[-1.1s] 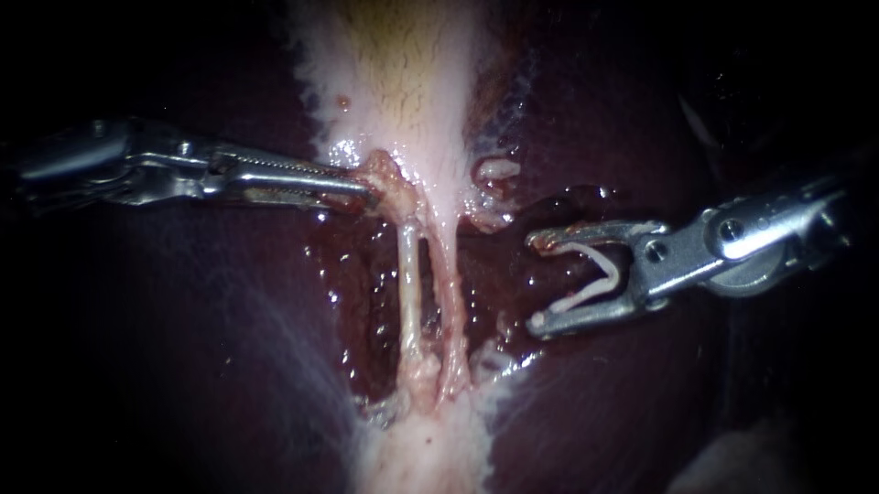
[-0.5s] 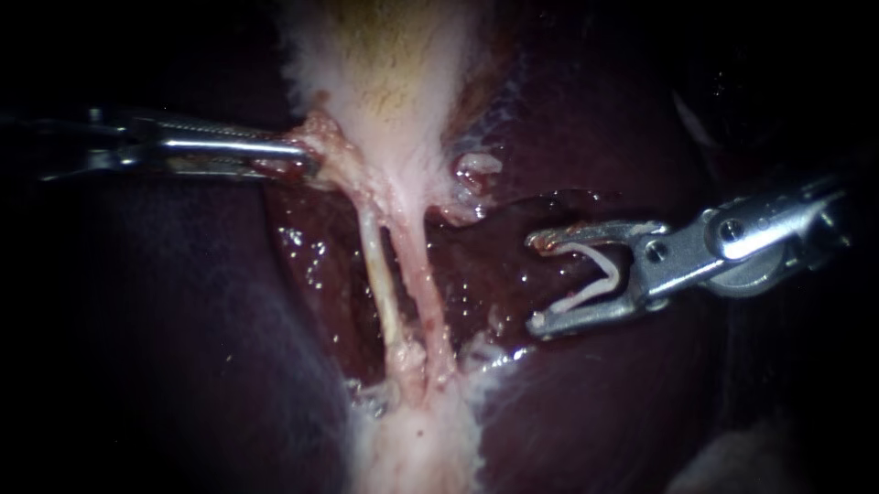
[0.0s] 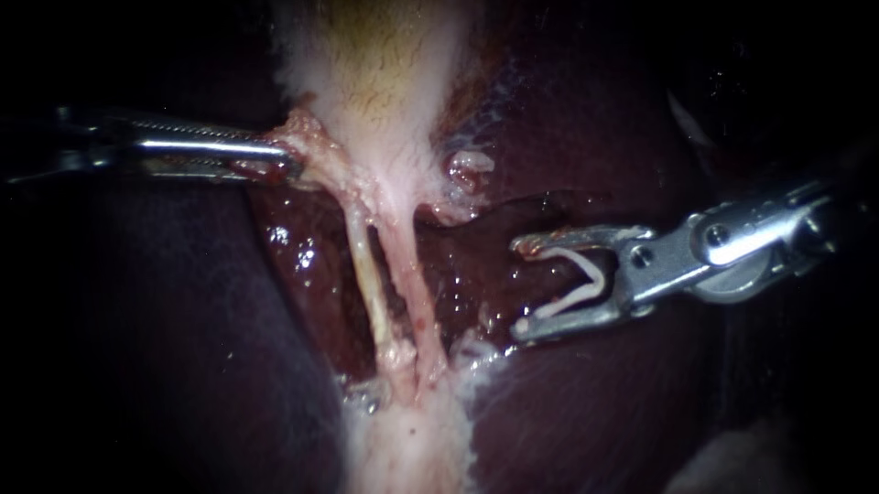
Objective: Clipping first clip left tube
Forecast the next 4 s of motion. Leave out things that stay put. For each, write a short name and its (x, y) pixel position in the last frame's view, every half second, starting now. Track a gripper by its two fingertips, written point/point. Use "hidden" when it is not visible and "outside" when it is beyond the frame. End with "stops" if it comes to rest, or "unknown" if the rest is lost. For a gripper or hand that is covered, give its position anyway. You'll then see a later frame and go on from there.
white surgical clip: (567, 285) (496, 316) (445, 320) (426, 317) (412, 338) (387, 378) (373, 403) (364, 399) (357, 386)
yellowish white tube: (371, 284) (371, 284) (369, 283) (368, 283) (367, 291) (365, 303) (360, 317) stops
pink tube: (413, 291) (413, 291) (414, 291) (418, 289) (419, 292) (416, 300) (413, 309) stops
right gripper: (514, 246)/(514, 333) (445, 279)/(442, 363) (403, 285)/(394, 365) (386, 286)/(380, 362) (368, 310)/(369, 385) (337, 352)/(348, 429) (317, 383)/(333, 457) (309, 389)/(320, 439) (305, 384)/(308, 403)

